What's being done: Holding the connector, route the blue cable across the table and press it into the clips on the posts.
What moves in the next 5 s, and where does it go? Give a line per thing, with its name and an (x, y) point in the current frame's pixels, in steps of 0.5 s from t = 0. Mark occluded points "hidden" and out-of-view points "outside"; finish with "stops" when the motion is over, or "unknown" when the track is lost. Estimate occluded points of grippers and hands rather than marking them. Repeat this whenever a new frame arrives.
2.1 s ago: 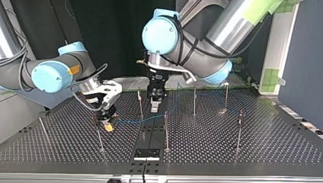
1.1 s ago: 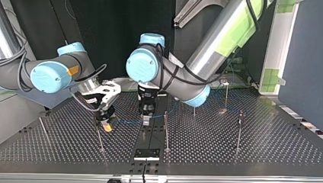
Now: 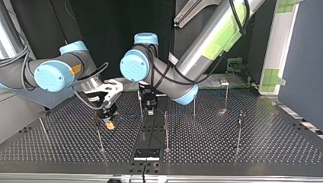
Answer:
blue cable with connector: (182, 106) (185, 103) (186, 98) (187, 94) (187, 93) (185, 93) (181, 94) (177, 94) (175, 95) (174, 96) (173, 97)
robot's left gripper: (151, 114) (150, 103) (152, 93) (154, 86) (153, 82) (152, 87) (151, 92) (155, 103) (154, 103) (150, 97) (147, 87)
robot's right gripper: (114, 121) (117, 107) (117, 99) (122, 88) (123, 85) (119, 87) (113, 90) (107, 93) (105, 96) stops

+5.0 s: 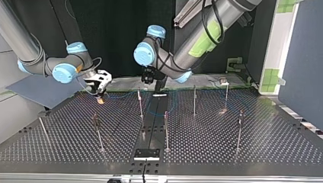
robot's left gripper: (147, 87) (131, 77) (126, 77) (127, 78) (125, 82) (121, 91) (123, 94) (123, 96) (122, 95) (121, 97) (115, 102)
robot's right gripper: (104, 98) (102, 98) (95, 100) (95, 99) (96, 99) (96, 99) (97, 99) (97, 99) (98, 99) (93, 105) (84, 110)

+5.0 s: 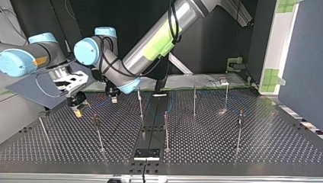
blue cable with connector: (170, 100) (169, 101) (168, 103) (168, 105) (168, 106) (167, 106) stops
robot's left gripper: (115, 102) (112, 103) (107, 111) (113, 122) (116, 124) (122, 129) (118, 124) (117, 118) (109, 114) (112, 118) (115, 116)
robot's right gripper: (84, 110) (77, 113) (76, 114) (78, 115) (76, 116) (71, 118) (69, 118) (69, 118) (70, 118) (70, 118) (73, 118)

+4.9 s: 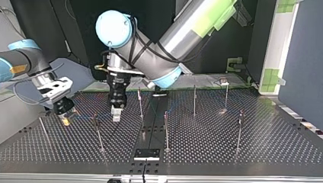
robot's left gripper: (116, 117) (120, 114) (127, 105) (134, 91) (144, 80) (150, 72) (159, 65) (176, 62) (185, 52) (188, 47) (188, 47)

